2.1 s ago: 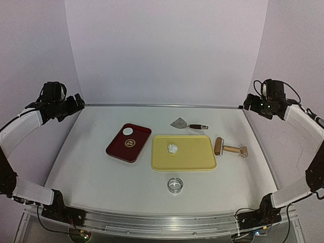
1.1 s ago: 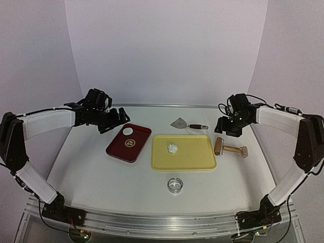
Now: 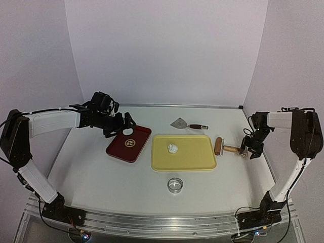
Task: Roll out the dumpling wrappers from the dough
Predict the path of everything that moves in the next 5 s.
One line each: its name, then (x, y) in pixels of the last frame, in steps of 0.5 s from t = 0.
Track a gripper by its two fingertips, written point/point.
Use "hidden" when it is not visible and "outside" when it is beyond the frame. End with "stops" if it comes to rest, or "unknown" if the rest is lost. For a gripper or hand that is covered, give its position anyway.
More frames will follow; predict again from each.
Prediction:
wooden dough roller: (229, 148) (228, 148) (227, 146) (223, 142) (217, 131) (189, 117) (177, 120) (171, 126) (171, 117) (172, 115) (172, 113)
left gripper: (136, 125)/(133, 127) (135, 126)/(132, 129) (133, 125)/(130, 127) (136, 122)/(132, 126) (150, 110)/(137, 120) (180, 113)/(168, 124) (179, 117)/(173, 122) (172, 122)/(167, 124) (170, 113)/(167, 117) (170, 110)/(168, 115) (171, 108)/(169, 113)
right gripper: (239, 154)/(251, 159) (238, 155)/(249, 157) (236, 154)/(246, 154) (234, 150)/(242, 150) (229, 140)/(233, 141) (201, 128)/(207, 129) (189, 128)/(195, 129) (180, 125)/(192, 127) (184, 112)/(195, 122) (183, 110)/(190, 119) (182, 108)/(184, 116)

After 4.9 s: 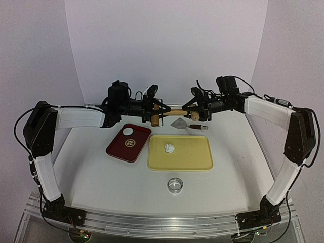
wooden dough roller: (172, 113) (174, 113) (185, 120) (187, 128) (183, 136) (180, 138) (179, 139) (179, 139) stops
left gripper: (171, 108)/(169, 113) (172, 109)/(170, 114) (160, 117)/(152, 124) (156, 129)/(147, 135) (155, 142)/(147, 146) (152, 150)/(146, 152) stops
right gripper: (182, 108)/(184, 116) (183, 109)/(184, 116) (193, 114)/(196, 121) (193, 121)/(197, 128) (189, 129)/(194, 136) (186, 132)/(190, 138) (185, 132)/(190, 139) (184, 133)/(189, 139) stops

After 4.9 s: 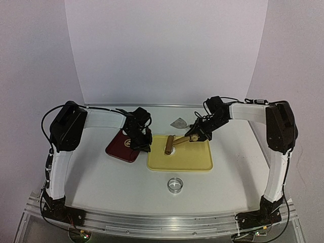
wooden dough roller: (179, 141) (182, 142) (183, 142) (185, 142) (186, 142) (187, 142) (189, 142) (193, 140) (201, 140) (200, 144) (202, 139)
yellow tray: (179, 153) (179, 153) (179, 153) (179, 153) (179, 153) (179, 153) (179, 153) (179, 153) (179, 153) (180, 154) (182, 161)
white dough lump: (170, 150) (171, 150) (172, 150) (172, 150) (173, 149) (175, 149) (178, 147) (183, 146) (192, 146) (189, 148) (192, 157)
left gripper: (150, 150)/(148, 152) (150, 150)/(148, 152) (150, 150)/(148, 152) (150, 150)/(148, 152) (150, 150)/(148, 152) (150, 150)/(148, 152) (150, 150)/(148, 152) (150, 150)/(148, 152) (151, 150)/(148, 151) (152, 148)/(150, 150) (156, 148)/(154, 150)
right gripper: (185, 135)/(189, 141) (188, 136)/(193, 142) (190, 136)/(194, 142) (191, 135)/(196, 141) (192, 135)/(197, 141) (193, 135)/(198, 141) (194, 134)/(199, 140) (197, 133)/(203, 138) (203, 131)/(210, 135) (200, 133)/(207, 135) (201, 128)/(208, 130)

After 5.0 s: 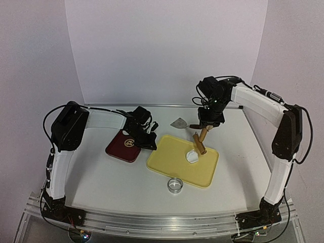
wooden dough roller: (202, 139) (202, 141) (204, 144) (202, 148) (202, 150) (201, 151) (197, 151) (193, 151) (191, 150) (188, 150) (176, 155)
white dough lump: (192, 156) (191, 160) (190, 159) (190, 160) (189, 160) (188, 160) (186, 160) (183, 160) stops
right gripper: (200, 128)/(208, 130) (203, 128)/(211, 131) (208, 132)/(216, 138) (206, 137)/(215, 143) (206, 140)/(214, 145) (206, 142)/(213, 147) (202, 141)/(210, 146) (198, 141)/(206, 145) (194, 140)/(202, 145) (191, 140)/(200, 145) (180, 144)/(189, 149)

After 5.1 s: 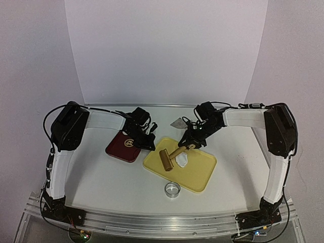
wooden dough roller: (174, 155) (180, 160) (189, 147) (192, 148) (192, 153) (191, 154) (190, 154) (189, 154) (192, 154) (194, 153) (197, 153)
left gripper: (155, 149)/(153, 150) (158, 149)/(155, 150) (160, 144)/(157, 146) (158, 149)/(152, 149) (153, 157)/(146, 157) (150, 161)/(145, 162) stops
right gripper: (178, 145)/(187, 149) (183, 147)/(192, 151) (192, 134)/(201, 138) (195, 135)/(204, 140) (195, 141)/(205, 145) (195, 142)/(204, 146) (194, 143)/(203, 147) (194, 143)/(202, 147) (196, 143)/(205, 148) (199, 143)/(207, 147) (202, 142)/(210, 147)

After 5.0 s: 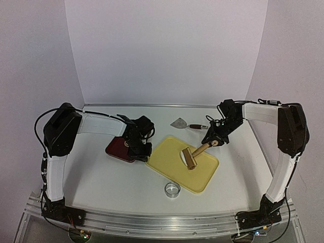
wooden dough roller: (196, 153) (200, 152) (205, 154) (209, 153) (213, 149) (207, 135) (194, 114) (186, 103) (182, 106) (180, 111) (175, 110)
white dough lump: (185, 158) (187, 157) (191, 156) (195, 157) (200, 162) stops
left gripper: (148, 161)/(145, 162) (148, 160)/(146, 161) (149, 160)/(147, 161) (151, 158)/(148, 159) (152, 156)/(149, 157) (160, 136)/(155, 140) (173, 106)/(163, 114) (178, 96)/(169, 104) (178, 100)/(172, 106) (176, 104)/(173, 109) (173, 104)/(170, 108)
right gripper: (201, 142)/(210, 147) (205, 142)/(213, 147) (213, 146)/(219, 151) (215, 142)/(222, 146) (213, 130)/(219, 136) (208, 112)/(212, 119) (200, 91)/(203, 98) (194, 79)/(196, 87) (192, 84)/(195, 92) (191, 95)/(194, 103) (188, 102)/(190, 112)

